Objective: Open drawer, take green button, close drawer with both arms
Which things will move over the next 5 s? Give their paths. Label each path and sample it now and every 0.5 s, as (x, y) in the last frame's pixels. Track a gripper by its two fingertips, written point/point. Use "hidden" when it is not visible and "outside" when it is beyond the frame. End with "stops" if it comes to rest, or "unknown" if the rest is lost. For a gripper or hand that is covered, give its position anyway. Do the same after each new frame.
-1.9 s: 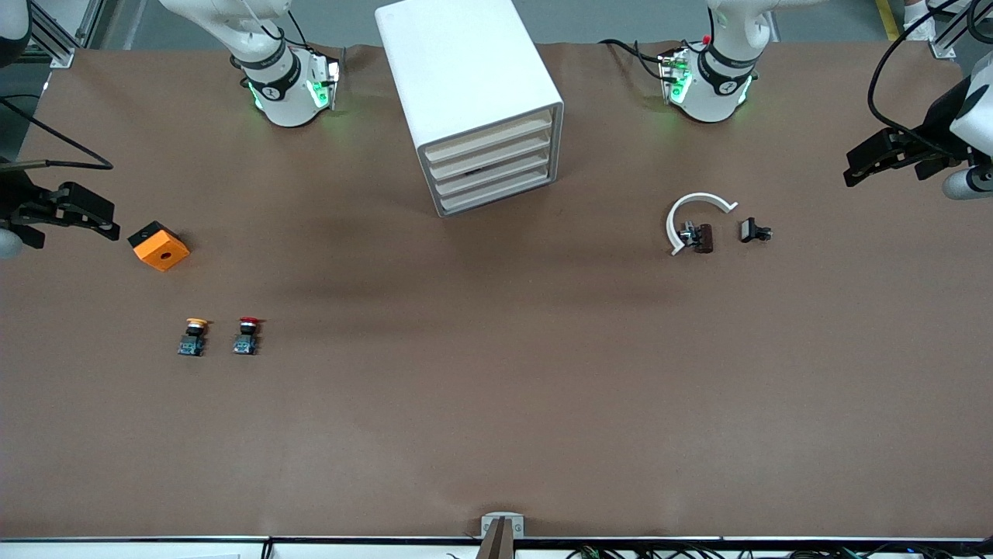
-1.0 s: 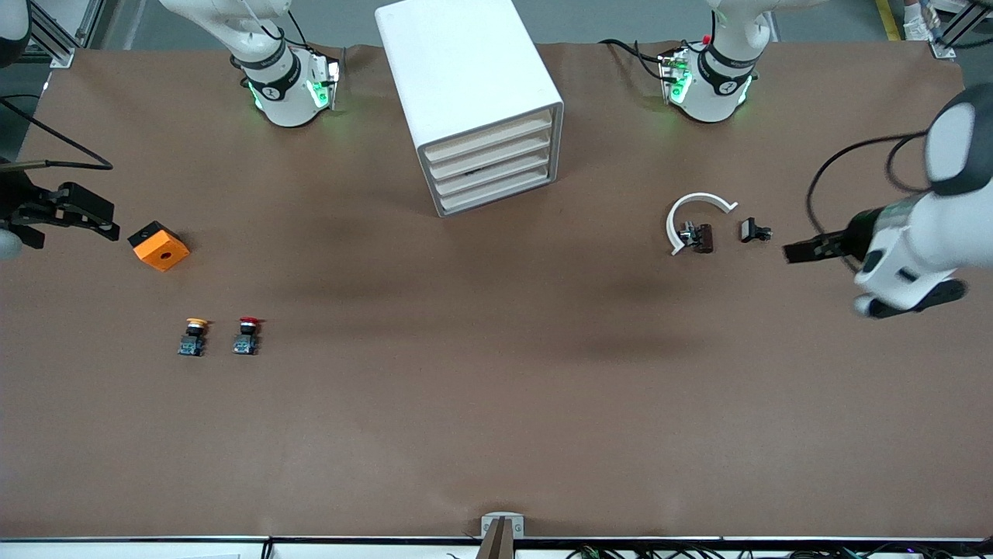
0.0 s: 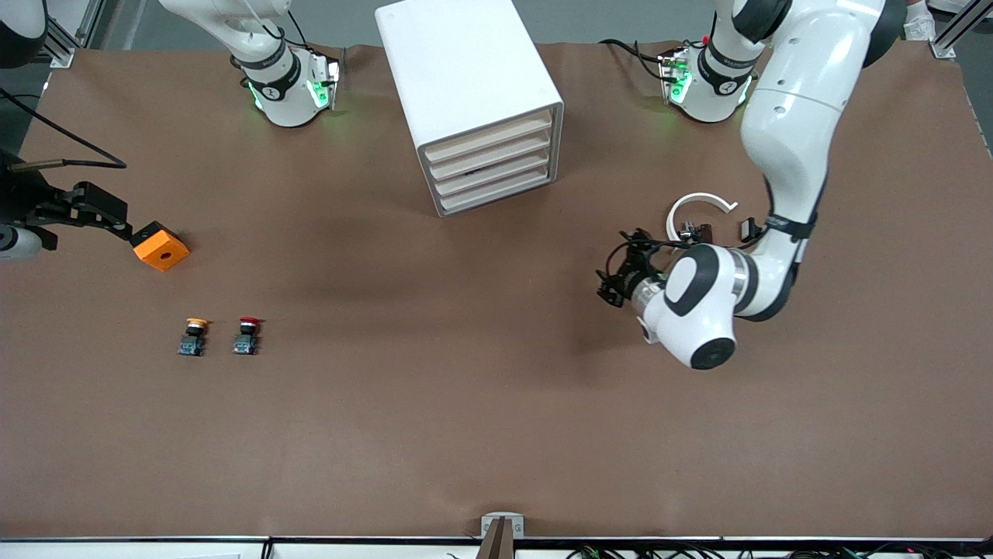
white drawer: (479, 130) (479, 130) (479, 130) (479, 130) (481, 135) (496, 174) (504, 196) stops
green button: hidden hidden hidden hidden hidden (498, 204) (506, 224) stops
robot's left gripper: (599, 269)/(620, 234) (538, 234)/(549, 201) (516, 204)/(515, 176) (504, 186)/(501, 165) (499, 176)/(498, 171) (520, 221)/(519, 217) (528, 246)/(526, 230) (555, 294)/(554, 258) (642, 331)/(643, 281) (708, 323)/(732, 276) (779, 315)/(822, 283)
robot's right gripper: (59, 243)/(128, 234) (59, 243)/(128, 234) (59, 243)/(128, 234) (59, 243)/(128, 234) (59, 243)/(128, 234) (61, 252)/(131, 242) (178, 269)/(243, 260) (298, 261)/(353, 273) (433, 211)/(470, 243) (461, 214)/(488, 250) (479, 202)/(502, 239)

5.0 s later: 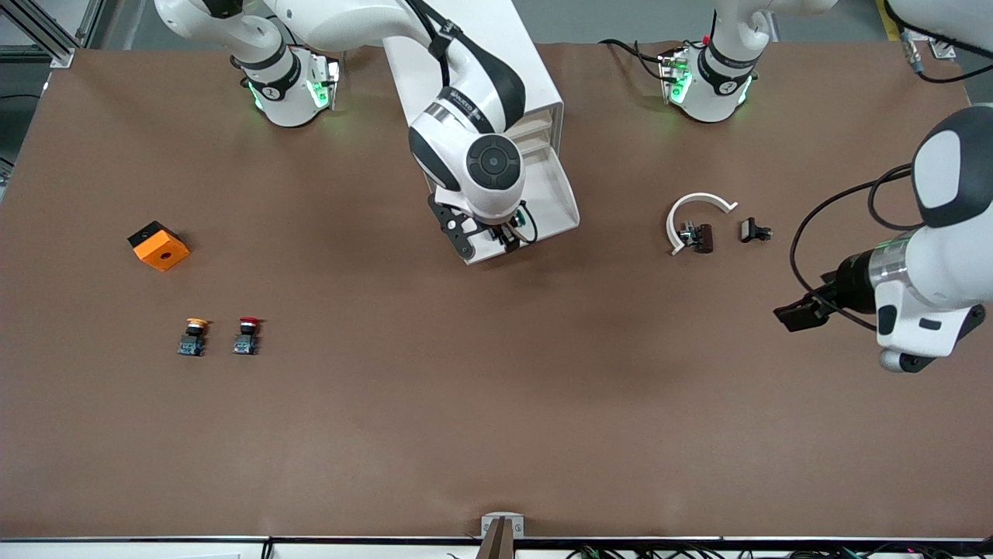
white drawer: (504, 196) (504, 196) (504, 196) (504, 196) (504, 196) (504, 196) (504, 196) (504, 196) (503, 194) (496, 176) (483, 142)
green button: (506, 224) hidden hidden hidden hidden hidden (390, 241) (295, 293) (285, 331) (297, 336) (300, 337)
robot's left gripper: (780, 315)/(823, 283) (792, 287)/(846, 269) (769, 272)/(820, 258) (759, 270)/(811, 256) (751, 269)/(802, 256) (724, 273)/(775, 261) (641, 288)/(688, 276) (575, 291)/(615, 277) (531, 263)/(569, 248) (503, 236)/(539, 221) (485, 211)/(519, 192)
robot's right gripper: (479, 202)/(502, 239) (477, 206)/(499, 241) (480, 210)/(502, 245) (481, 214)/(500, 244) (487, 224)/(497, 239) (479, 223)/(490, 238) (367, 250)/(386, 262) (269, 320)/(292, 320) (278, 351)/(298, 348) (283, 354)/(302, 352) (285, 355)/(304, 354)

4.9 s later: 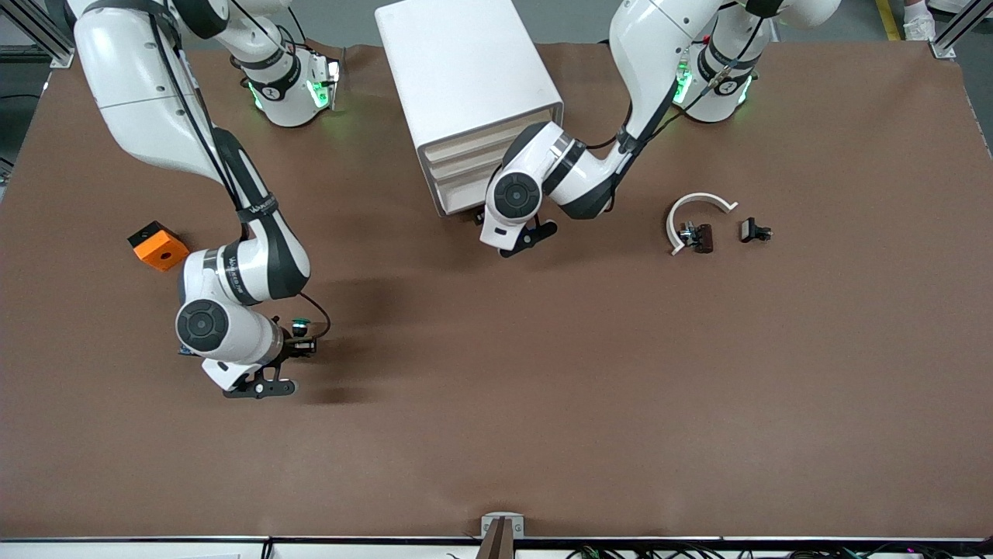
robot's left gripper: (486, 214)/(521, 195) (480, 202)/(510, 178) (497, 252)/(525, 222) (592, 324)/(616, 286) (708, 331)/(750, 304) (790, 302)/(840, 283) (840, 239)/(902, 229) (848, 201)/(914, 195) (862, 182)/(930, 179) (860, 170)/(929, 168) (869, 168)/(939, 166)
robot's right gripper: (285, 354)/(304, 353) (289, 356)/(307, 355) (272, 359)/(313, 358) (232, 339)/(282, 339) (174, 298)/(231, 295) (85, 279)/(148, 273) (78, 251)/(142, 242) (61, 235)/(129, 226) (70, 236)/(135, 225) stops

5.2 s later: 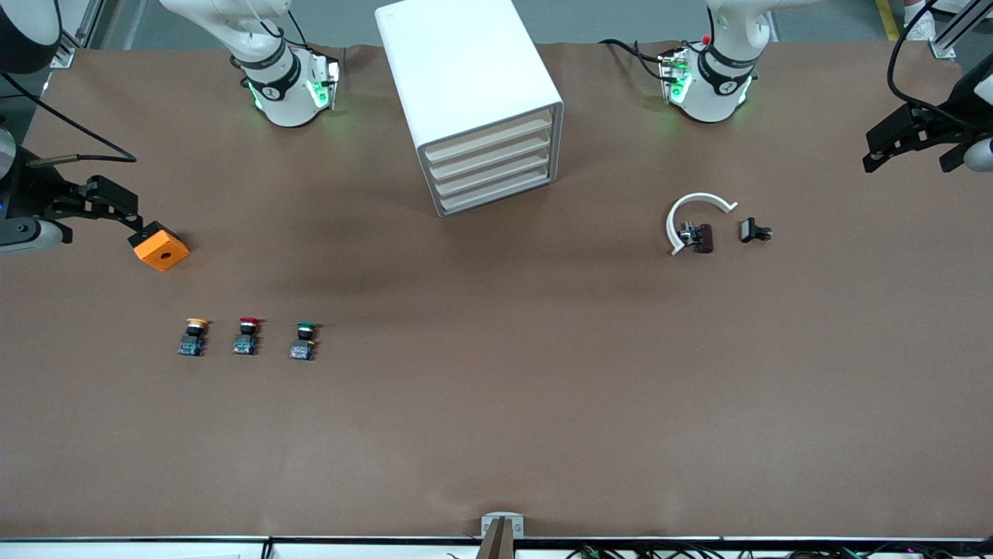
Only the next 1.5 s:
robot's right gripper: (74, 236)/(139, 225) (73, 229)/(138, 218) (68, 217)/(134, 207) (60, 215)/(128, 205)

